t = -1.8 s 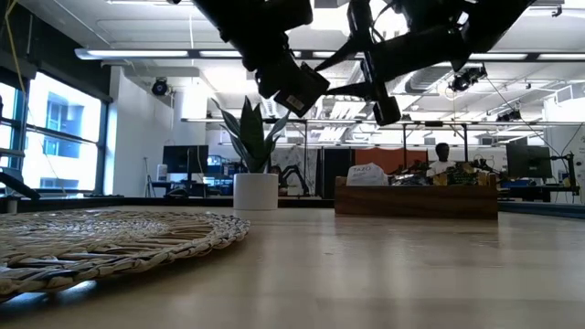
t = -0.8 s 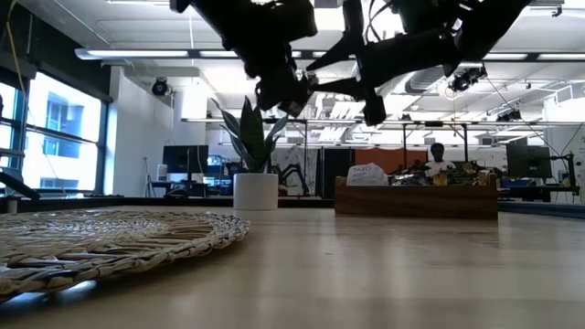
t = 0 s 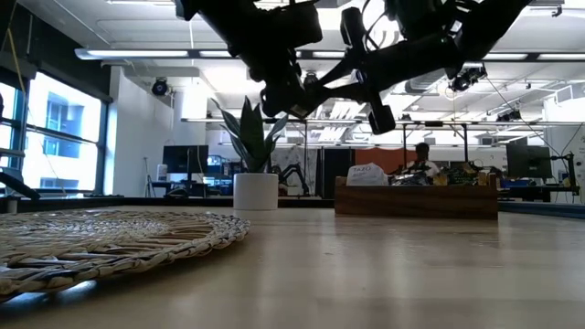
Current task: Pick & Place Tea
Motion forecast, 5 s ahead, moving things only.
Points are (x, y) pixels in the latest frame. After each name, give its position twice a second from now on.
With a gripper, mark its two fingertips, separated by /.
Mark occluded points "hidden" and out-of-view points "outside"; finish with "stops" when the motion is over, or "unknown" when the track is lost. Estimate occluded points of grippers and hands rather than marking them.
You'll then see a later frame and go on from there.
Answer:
dark green tea packet: (307, 96) (306, 99) (326, 108) (371, 131) (415, 155) (413, 167) (412, 178) (410, 183) stops
robot's left gripper: (304, 98)/(304, 98) (307, 98)/(308, 101) (284, 104)/(290, 122) (266, 101)/(275, 109) (265, 101)/(274, 109) (263, 102)/(272, 111) (263, 102)/(272, 111) (263, 102)/(272, 111) (224, 68)/(236, 71) (157, 47)/(166, 39) (148, 41)/(145, 23)
robot's right gripper: (310, 88)/(313, 96) (312, 93)/(312, 94) (335, 102)/(335, 102) (409, 116)/(409, 116) (426, 146)/(426, 146) (426, 163)/(426, 163) (419, 163)/(417, 163) (408, 145)/(408, 145) (390, 55)/(390, 60) outside (465, 3)/(454, 14)

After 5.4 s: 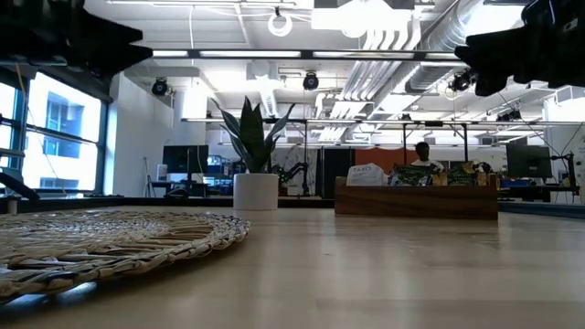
robot's left gripper: (153, 56)/(145, 42) (152, 83)/(136, 73) stops
robot's right gripper: (465, 40)/(455, 49) (461, 67)/(451, 74) stops

